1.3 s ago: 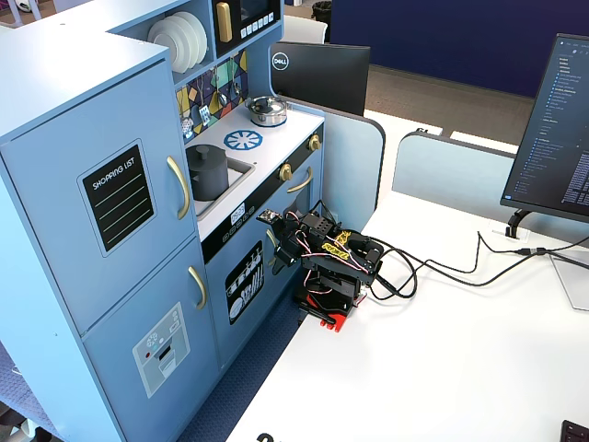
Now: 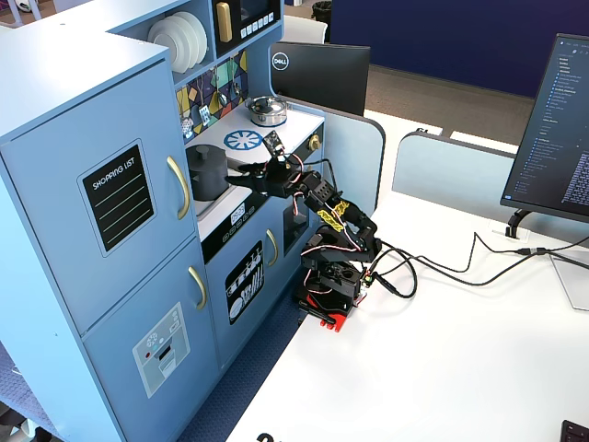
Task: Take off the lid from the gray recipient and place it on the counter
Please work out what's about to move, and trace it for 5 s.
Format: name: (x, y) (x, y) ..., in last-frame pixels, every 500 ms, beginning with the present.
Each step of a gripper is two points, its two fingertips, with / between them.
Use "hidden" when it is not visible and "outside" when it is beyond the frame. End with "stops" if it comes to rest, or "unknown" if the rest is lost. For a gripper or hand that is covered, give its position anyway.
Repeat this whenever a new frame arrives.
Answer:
gray round lid: (205, 156) (205, 156) (205, 156) (206, 156) (209, 148) (230, 135) (255, 136) (258, 145) (256, 151) stops
black robot gripper: (225, 179)/(235, 168) (212, 172)/(221, 160) (199, 165)/(208, 152) (196, 159)/(202, 150) (202, 149)/(206, 143) (225, 134)/(229, 130) (250, 134)/(256, 131) (252, 142)/(258, 139) (249, 149)/(260, 144) (250, 152)/(267, 140) (247, 163)/(262, 155)

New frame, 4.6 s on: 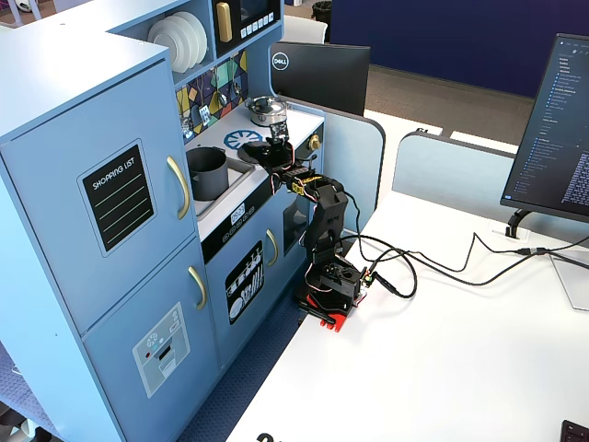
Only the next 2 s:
black robot gripper: (250, 153)/(268, 139) (247, 166)/(260, 159) (268, 231)/(272, 227) (279, 270)/(277, 267) (277, 268)/(275, 265)

